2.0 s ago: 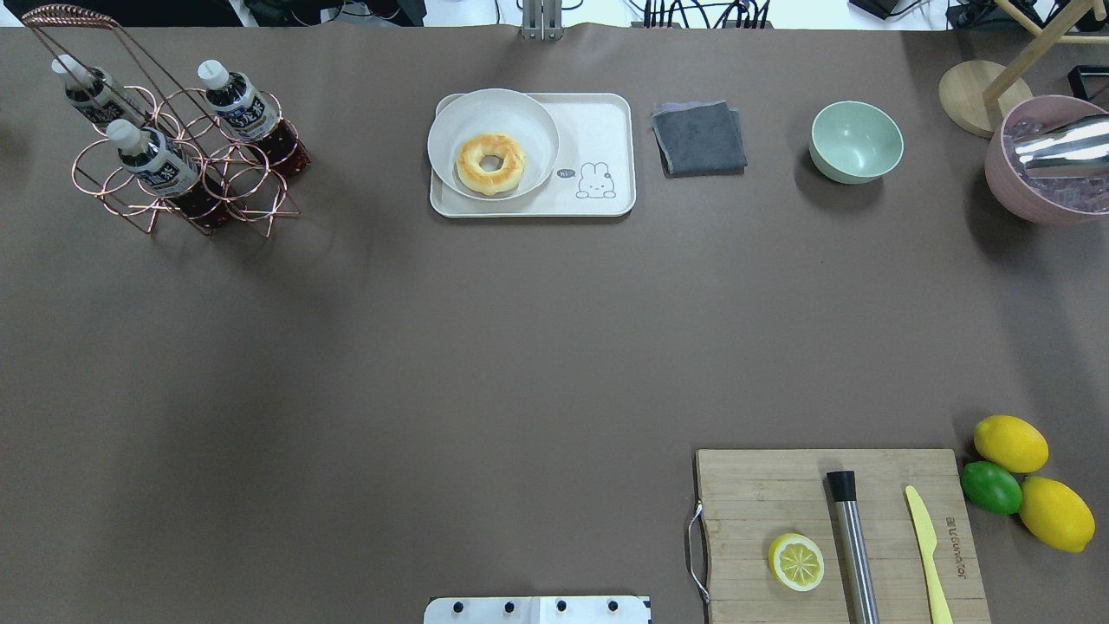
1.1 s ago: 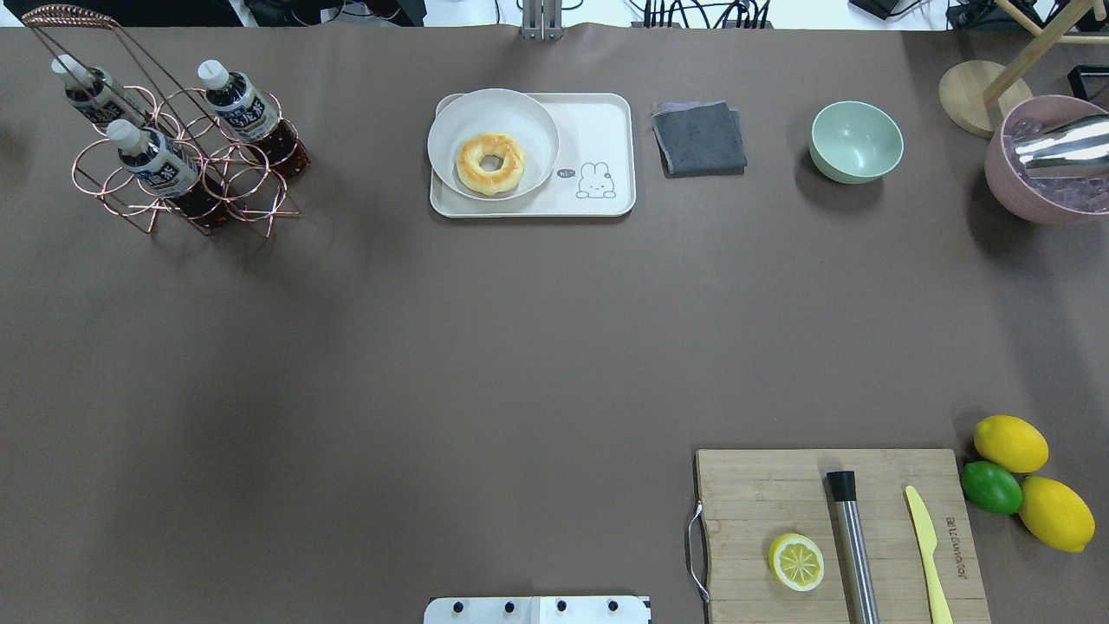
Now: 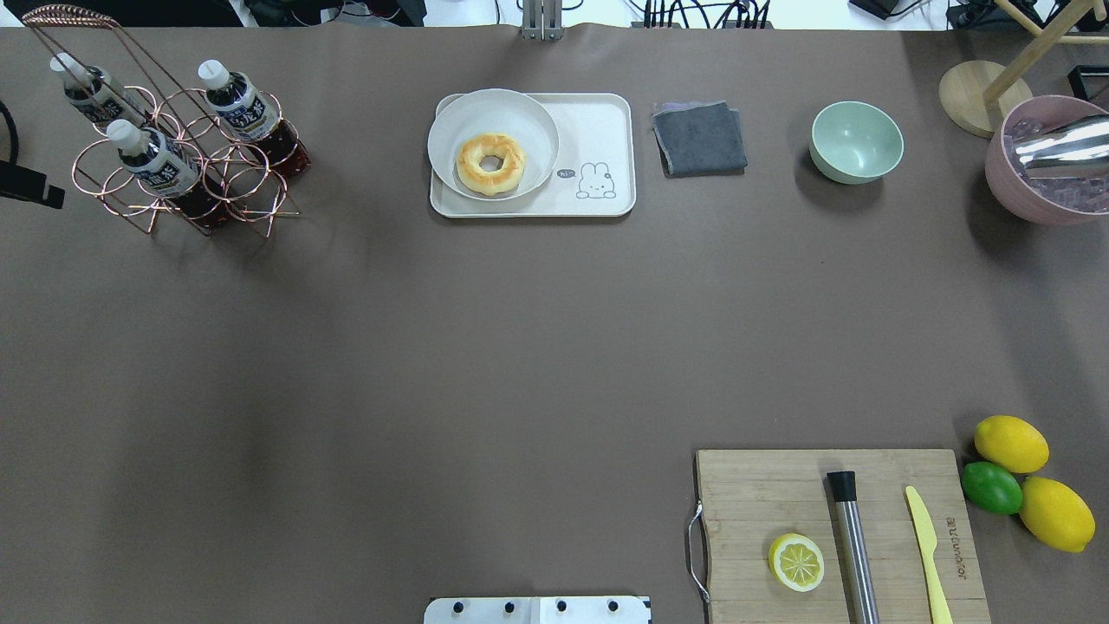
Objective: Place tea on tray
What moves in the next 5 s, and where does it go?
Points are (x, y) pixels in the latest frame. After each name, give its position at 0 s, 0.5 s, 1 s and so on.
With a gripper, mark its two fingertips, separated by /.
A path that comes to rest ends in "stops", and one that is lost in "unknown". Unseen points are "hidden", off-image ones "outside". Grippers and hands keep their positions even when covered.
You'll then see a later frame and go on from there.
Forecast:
tea bottle with white cap: (173, 179) (173, 179) (173, 179) (173, 179) (173, 179) (173, 177) (160, 159) (148, 129) (218, 133) (289, 137) (405, 195)
robot's left gripper: outside/(56, 198) (65, 167)/(131, 174) (95, 149)/(154, 160) (103, 148)/(153, 158) (96, 138)/(145, 149) (113, 139)/(137, 144) (111, 124)/(134, 129) (56, 66)/(81, 70) (13, 20)/(43, 24) (145, 33)/(177, 35) (374, 154)/(406, 154)

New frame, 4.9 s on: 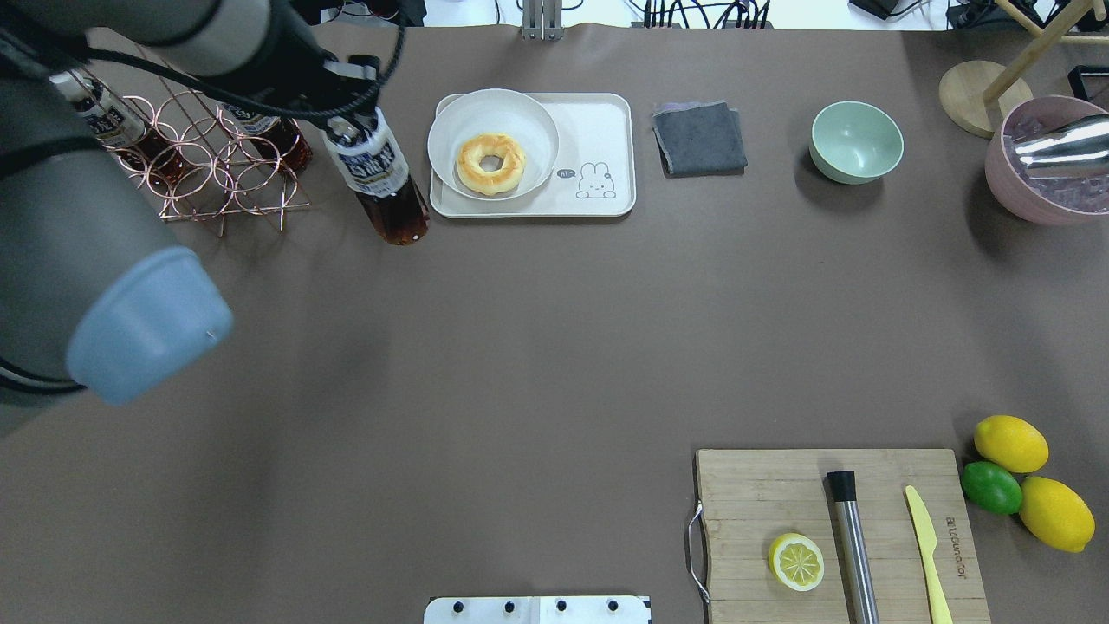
tea bottle with white cap: (374, 166) (501, 287) (535, 337) (535, 347) stops
robot's left gripper: (333, 121)/(365, 122) (480, 261)/(511, 261) (516, 306)/(544, 307) (517, 320)/(545, 322) (496, 311)/(563, 315) (387, 214)/(470, 224) (228, 155)/(309, 172) (152, 143)/(228, 170) (144, 144)/(219, 171) stops
robot's right gripper: outside outside outside outside outside (1028, 88)/(1104, 118) (780, 112)/(857, 164) (580, 223)/(668, 254) (506, 274)/(592, 278) (483, 296)/(557, 294) (497, 314)/(549, 312)

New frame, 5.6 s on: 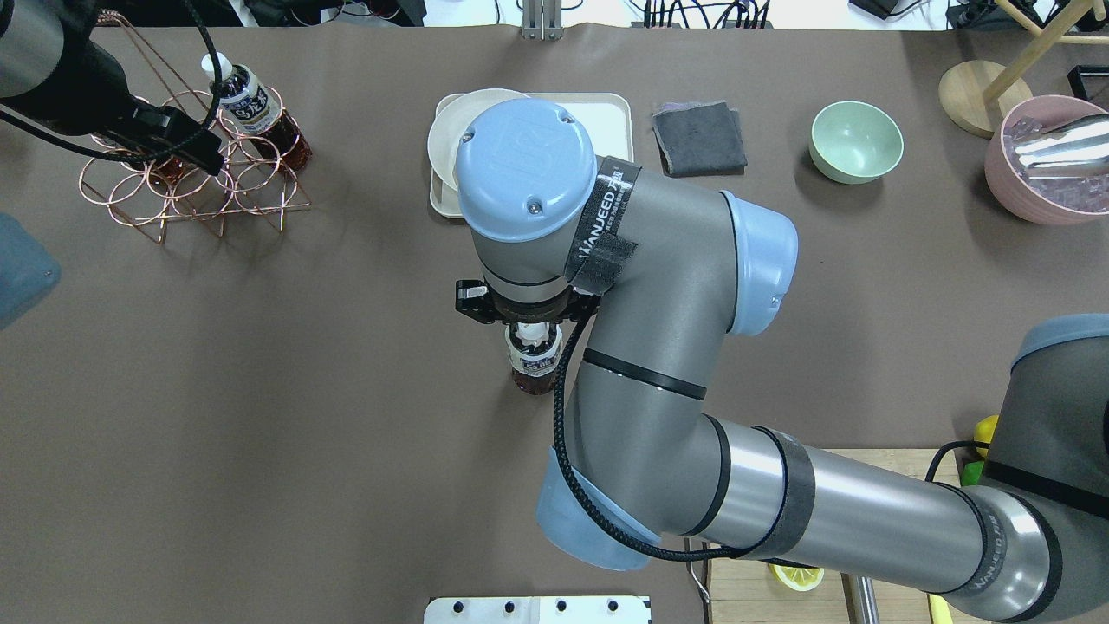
tea bottle with white cap: (535, 352) (541, 318) (576, 189) (608, 96) (608, 98) (600, 107) (598, 111) stops
robot's left gripper: (139, 141)/(217, 166) (141, 141)/(219, 163) (143, 138)/(221, 160) (147, 134)/(226, 154) (146, 129)/(225, 149) (141, 124)/(221, 143) (139, 123)/(219, 142) (140, 121)/(221, 140) (97, 96)/(181, 112) outside/(18, 82) outside
robot's right gripper: (504, 324)/(544, 322) (514, 298)/(543, 298) (559, 134)/(587, 133) (594, 39)/(619, 39) (593, 42)/(617, 42) (579, 55)/(603, 55) (577, 59)/(601, 59) (560, 53)/(615, 54) (635, 20)/(709, 22) (847, 39)/(921, 32) outside

